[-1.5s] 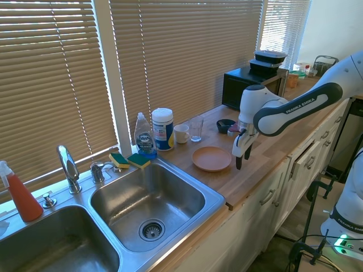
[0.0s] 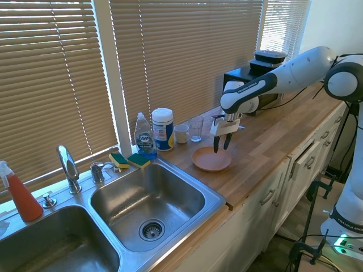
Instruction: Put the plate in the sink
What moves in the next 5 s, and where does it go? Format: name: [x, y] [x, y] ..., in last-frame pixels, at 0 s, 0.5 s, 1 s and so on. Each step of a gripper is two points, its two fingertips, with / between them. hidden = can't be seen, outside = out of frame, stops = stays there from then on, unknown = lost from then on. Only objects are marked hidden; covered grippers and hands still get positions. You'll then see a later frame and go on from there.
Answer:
orange plate: [212, 159] [212, 159] [212, 159] [211, 159] [209, 160] [206, 157] [187, 164] [162, 190] [150, 210] [150, 215] [154, 223]
gripper: [225, 150]/[216, 153] [221, 153]/[212, 156] [221, 154]/[215, 156] [220, 154]/[218, 155] [219, 154]/[219, 154] [217, 146]/[217, 146] [200, 148]/[200, 148] [172, 173]/[172, 173] [160, 194]/[160, 194] [159, 194]/[158, 195] [157, 184]/[153, 188]

